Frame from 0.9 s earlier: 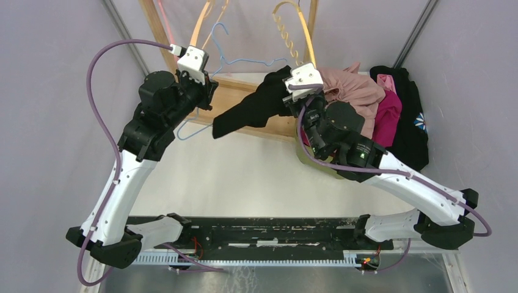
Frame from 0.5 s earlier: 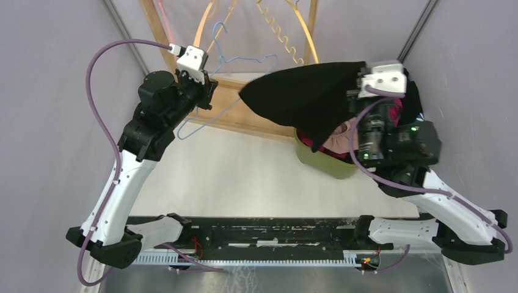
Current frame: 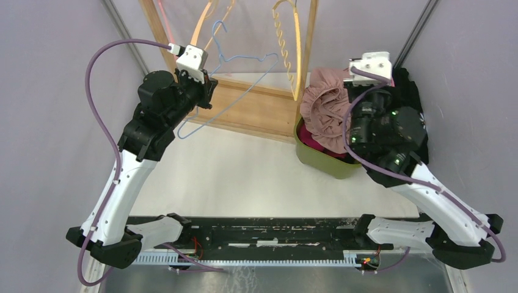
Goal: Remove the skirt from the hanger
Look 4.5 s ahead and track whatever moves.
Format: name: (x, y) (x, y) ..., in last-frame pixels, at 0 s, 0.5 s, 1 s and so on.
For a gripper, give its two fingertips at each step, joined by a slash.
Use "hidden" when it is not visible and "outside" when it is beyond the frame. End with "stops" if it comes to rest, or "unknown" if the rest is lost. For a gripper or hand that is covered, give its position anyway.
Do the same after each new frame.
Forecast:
black skirt: (374, 121) (351, 119) (340, 128) (338, 134) stops
blue wire hanger: (226, 80) (225, 80) (226, 78) (232, 61) (239, 38) (249, 22) (249, 26) (248, 32) (249, 36) (250, 37)
yellow wavy-bar hanger: (290, 46) (286, 46) (281, 44) (280, 41) (281, 42) (283, 45) (287, 46) (291, 47) stops
robot's left gripper: (216, 80)/(216, 80) (215, 80)/(215, 80) (217, 79)/(217, 79) (223, 58)/(223, 58) (227, 40)/(227, 40) (245, 26)/(245, 26) (236, 36)/(237, 36) (216, 38)/(242, 47) (202, 66)/(228, 74) (196, 89)/(222, 95)
robot's right gripper: (370, 59)/(370, 59) (370, 56)/(370, 56) (366, 70)/(366, 70) (337, 110)/(337, 110) (333, 111)/(333, 111) (333, 110)/(333, 110) (333, 110)/(333, 110) (330, 108)/(344, 107) (326, 98)/(352, 96) (311, 112)/(336, 105)

